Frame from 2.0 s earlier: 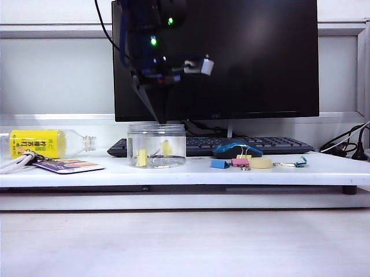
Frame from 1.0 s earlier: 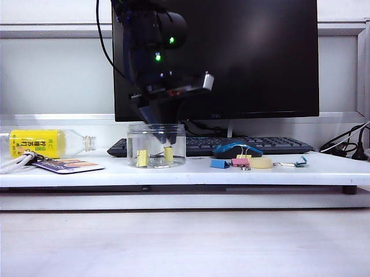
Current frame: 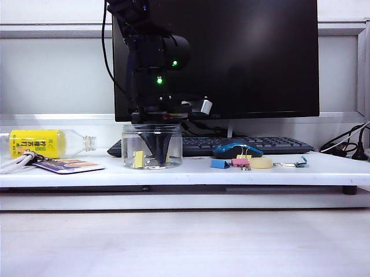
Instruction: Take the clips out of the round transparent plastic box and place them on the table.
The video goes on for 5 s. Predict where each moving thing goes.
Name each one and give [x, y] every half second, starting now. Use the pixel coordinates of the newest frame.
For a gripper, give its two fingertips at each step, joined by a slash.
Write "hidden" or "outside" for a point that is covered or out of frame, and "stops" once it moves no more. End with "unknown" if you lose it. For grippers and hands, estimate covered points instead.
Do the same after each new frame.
yellow binder clip: [162, 157] [161, 129] [185, 99] [210, 121] [217, 146] [217, 158] stops
robot's left gripper: [162, 163]/[164, 164] [159, 153]/[160, 153] [182, 89]/[183, 89] [218, 129]/[219, 129] [217, 146]/[225, 145] [177, 85]/[187, 82] [144, 109]/[156, 107] [132, 70]/[144, 68] [112, 75]/[123, 71] [139, 97]/[151, 94] [140, 121]/[152, 119]

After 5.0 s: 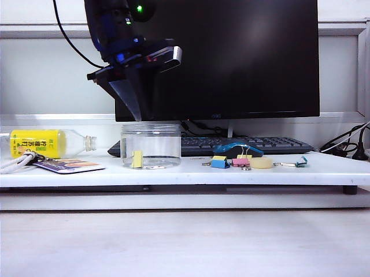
round transparent plastic box: [151, 147] [151, 147] [144, 147] [140, 147] [145, 147] stops
yellow binder clip: [137, 159] [137, 159] [132, 160] [129, 160] [134, 160] [137, 159] stops
robot's left gripper: [141, 121]/[153, 118] [136, 125]/[146, 124] [135, 146]/[146, 145] [144, 156]/[152, 156] [162, 146]/[169, 146] [145, 136]/[152, 136] [115, 98]/[123, 98] [106, 107]/[113, 103] [126, 101]/[130, 98] [144, 123]/[145, 123] [143, 133]/[143, 133]
robot's right gripper: outside outside outside outside outside outside outside/[307, 8] [254, 11]/[259, 28] [235, 29]/[241, 45] stops

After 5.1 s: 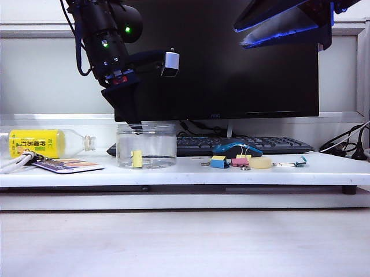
round transparent plastic box: [147, 147] [147, 147] [147, 147] [147, 147] [144, 146] [159, 141] [162, 145] stops
yellow binder clip: [138, 159] [138, 159] [138, 159] [138, 159] [133, 158] [143, 154] [146, 158] stops
robot's left gripper: [142, 133]/[143, 133] [155, 129]/[156, 128] [184, 111]/[187, 110] [170, 125]/[180, 122] [159, 131]/[166, 132] [180, 124]/[182, 124] [177, 128]/[193, 125] [160, 102]/[176, 102] [98, 86]/[114, 83] [99, 119]/[113, 112] [112, 99]/[125, 91]
robot's right gripper: [235, 28]/[241, 44] [235, 28]/[241, 45] [238, 32]/[244, 48] [238, 32]/[244, 48] [238, 32]/[244, 48] [239, 33]/[245, 49] [240, 34]/[246, 50] [240, 42]/[247, 55] [212, 68]/[222, 78] [169, 77]/[178, 85] [153, 113]/[162, 120]

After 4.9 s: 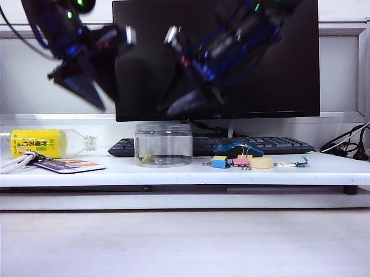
round transparent plastic box: [163, 145] [163, 145] [167, 145] [175, 145] [183, 145] [192, 145] [195, 145] [193, 146] [188, 146] [182, 145] [182, 145]
yellow binder clip: [217, 160] [217, 160] [217, 160] [217, 160] [220, 160] [235, 161] [240, 162] stops
yellow binder clip: [147, 159] [147, 159] [150, 159] [157, 159] [164, 159] [172, 159] [175, 159] [177, 159] [176, 158] [173, 158] [173, 158]
blue binder clip: [220, 164] [220, 164] [220, 164] [220, 164] [223, 164] [245, 165] [256, 166] stops
pink binder clip: [241, 163] [241, 163] [241, 163] [241, 163] [242, 163] [267, 165] [282, 166] stops
pale yellow tape roll: [261, 163] [261, 163] [261, 163] [261, 163] [262, 163] [289, 165] [312, 166] stops
robot's left gripper: [107, 109]/[120, 101] [112, 99]/[126, 90] [110, 100]/[124, 91] [109, 100]/[124, 91] [107, 81]/[122, 71] [102, 73]/[117, 62] [100, 58]/[114, 46] [99, 53]/[113, 41] stops
robot's right gripper: [156, 107]/[165, 114] [156, 119]/[166, 123] [148, 131]/[158, 134] [151, 141]/[162, 144] [164, 144]/[177, 146] [169, 151]/[182, 153] [171, 156]/[183, 156] [175, 158]/[180, 158] [173, 156]/[176, 156] [163, 127]/[166, 128] [168, 135]/[177, 136]

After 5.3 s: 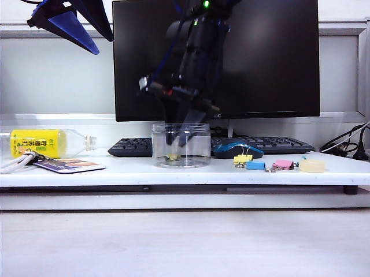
round transparent plastic box: [182, 145] [191, 144] [198, 143] [200, 145] [193, 145] [184, 145] [180, 144] stops
yellow binder clip: [173, 158] [180, 157] [189, 156] [191, 158] [183, 151] [180, 137] [178, 116] [183, 95] [205, 98] [221, 126] [227, 146]
robot's left gripper: [98, 53]/[112, 40] [100, 52]/[113, 38] [100, 52]/[113, 38] [99, 47]/[112, 33] [100, 46]/[113, 33] [100, 46]/[113, 33] [100, 46]/[113, 33] [100, 37]/[113, 22] [97, 30]/[109, 15] [96, 28]/[108, 13] [96, 28]/[108, 13]
robot's right gripper: [168, 144]/[179, 146] [173, 156]/[184, 157] [184, 159]/[194, 159] [187, 162]/[191, 162] [180, 160]/[181, 160] [178, 132]/[179, 132] [177, 120]/[178, 120] [190, 90]/[191, 90] [210, 102]/[211, 102] [222, 119]/[223, 120] [225, 143]/[226, 143]

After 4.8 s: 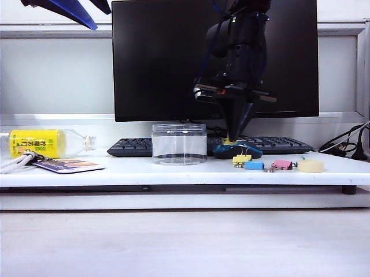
yellow binder clip: [230, 142] [224, 151] [219, 159] stops
robot's left gripper: [96, 28]/[108, 13] [95, 28]/[108, 13] [94, 28]/[107, 13] outside outside outside outside outside outside outside outside
robot's right gripper: [232, 142]/[233, 142] [223, 142]/[226, 143] [222, 146]/[228, 147] [222, 30]/[228, 32] outside outside outside outside outside outside outside

